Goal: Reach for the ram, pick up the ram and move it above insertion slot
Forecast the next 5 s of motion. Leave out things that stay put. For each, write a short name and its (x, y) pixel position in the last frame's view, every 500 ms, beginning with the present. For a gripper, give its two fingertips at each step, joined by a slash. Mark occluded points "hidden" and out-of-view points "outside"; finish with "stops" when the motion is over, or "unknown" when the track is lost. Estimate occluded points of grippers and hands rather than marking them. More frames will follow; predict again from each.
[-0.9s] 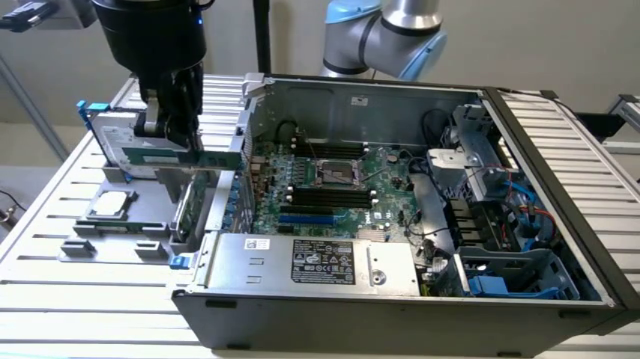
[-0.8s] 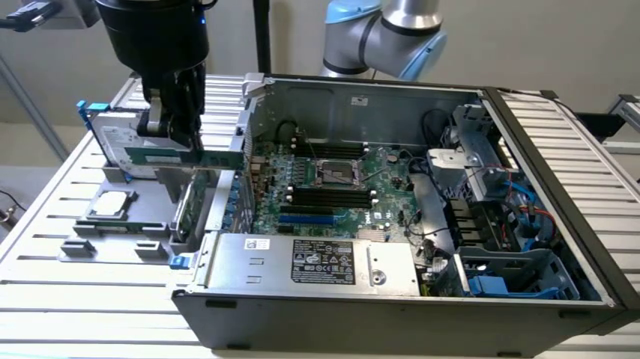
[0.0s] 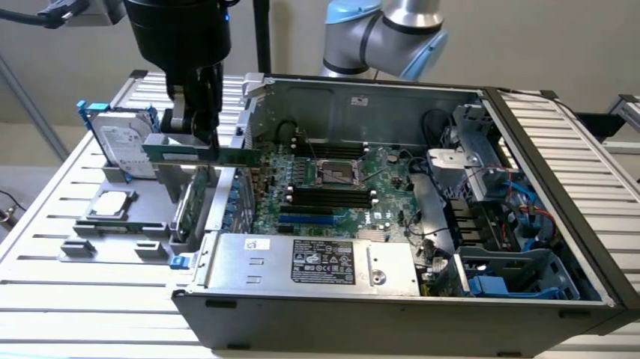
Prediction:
green RAM stick: (202, 156) (219, 153) (235, 151) (252, 149) (269, 147) (285, 143) (297, 138) (309, 133) (318, 128) (326, 124) (331, 121)
gripper: (214, 155)/(214, 157) (227, 153)/(227, 155) (245, 151)/(244, 153) (263, 150)/(263, 152) (280, 148)/(279, 150) (295, 145)/(295, 147) (308, 140)/(308, 142) (318, 134)/(318, 135) (328, 128)/(328, 130) (336, 125)/(336, 127) (339, 121)/(339, 123)

